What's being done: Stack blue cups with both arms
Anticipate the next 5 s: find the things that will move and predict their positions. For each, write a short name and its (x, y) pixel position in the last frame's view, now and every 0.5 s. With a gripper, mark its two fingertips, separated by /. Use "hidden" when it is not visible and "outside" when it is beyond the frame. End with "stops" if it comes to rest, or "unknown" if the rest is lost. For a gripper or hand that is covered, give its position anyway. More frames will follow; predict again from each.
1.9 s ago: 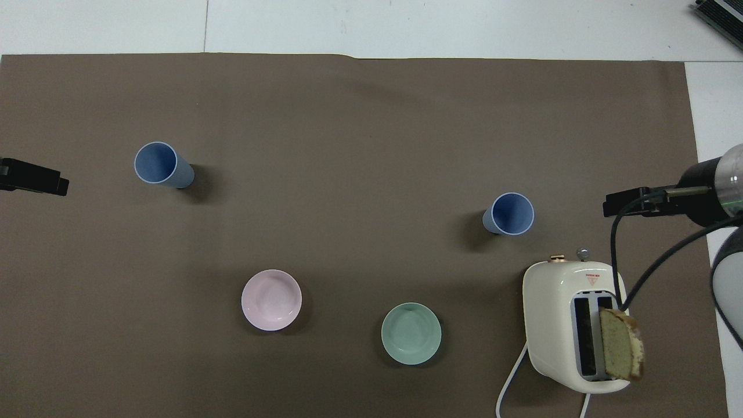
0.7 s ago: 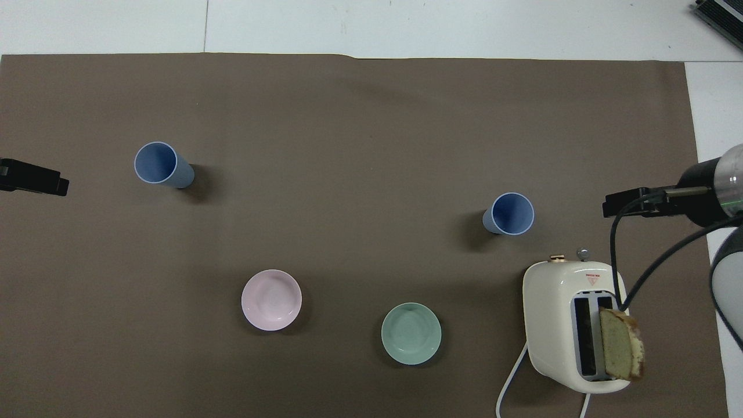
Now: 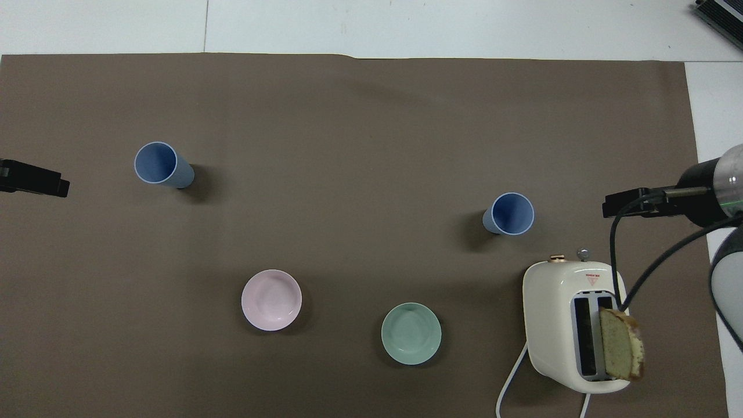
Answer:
robot's left gripper: (59, 187)/outside (59, 188)/outside (60, 189)/outside (60, 190)/outside (61, 191)/outside (62, 192)/outside (91, 186)/(30, 178) (134, 185)/(82, 178) (153, 165)/(106, 160) (155, 165)/(117, 163) (144, 163)/(142, 162)

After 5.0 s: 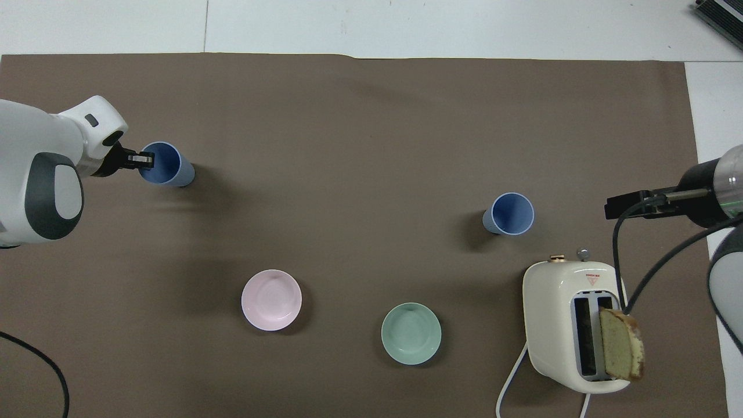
blue cup: (166, 165) (236, 165) (322, 209) (324, 218) stops
blue cup: (509, 215) (509, 215) (509, 215) (509, 215) (509, 215) (509, 215) (509, 215) (509, 215) (514, 206) (497, 187) (436, 184)
robot's left gripper: (144, 163)/(142, 162) (222, 164)/(220, 164) (308, 210)/(305, 209) (318, 204)/(287, 201) (241, 181)/(192, 176) (125, 183)/(67, 175) (62, 186)/outside (59, 193)/outside stops
robot's right gripper: (673, 206)/(612, 211) (673, 206)/(612, 211) (673, 207)/(612, 211) (673, 207)/(612, 211) (657, 204)/(598, 209) (599, 191)/(549, 198) (565, 196)/(522, 202) (548, 208)/(523, 213) (535, 205)/(532, 206) (529, 184)/(526, 185) (449, 182)/(446, 183)

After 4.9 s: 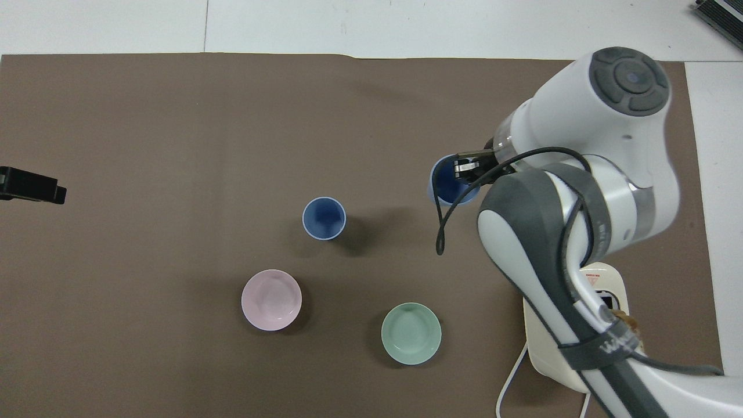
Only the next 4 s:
blue cup: (455, 181) (383, 192) (334, 201) (322, 205) (325, 212) stops
robot's right gripper: (475, 181)/(472, 181) (398, 191)/(394, 191) (365, 198)/(362, 198) (347, 210)/(344, 210) (355, 210)/(341, 209) (395, 209)/(346, 204) (506, 182)/(449, 184) (644, 175)/(577, 178) (727, 186)/(659, 185)

